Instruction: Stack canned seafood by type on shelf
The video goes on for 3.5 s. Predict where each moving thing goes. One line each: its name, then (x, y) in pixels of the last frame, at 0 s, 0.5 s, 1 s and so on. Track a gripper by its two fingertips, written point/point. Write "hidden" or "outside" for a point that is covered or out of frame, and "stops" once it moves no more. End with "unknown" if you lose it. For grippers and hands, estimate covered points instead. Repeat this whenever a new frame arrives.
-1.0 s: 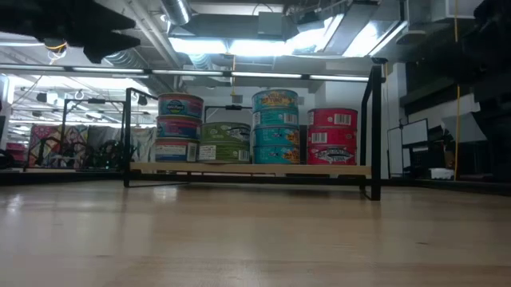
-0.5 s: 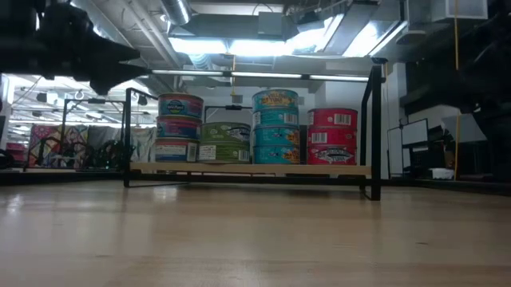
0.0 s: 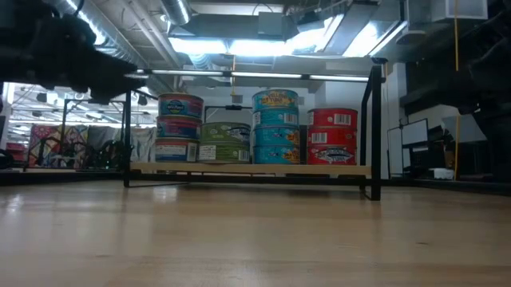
robot's left gripper: (145, 81)/(136, 67) (143, 93)/(134, 84) (142, 81)/(136, 70) stops
robot's right gripper: (439, 82)/(423, 95) (441, 84)/(424, 96) (450, 81)/(429, 94) stops

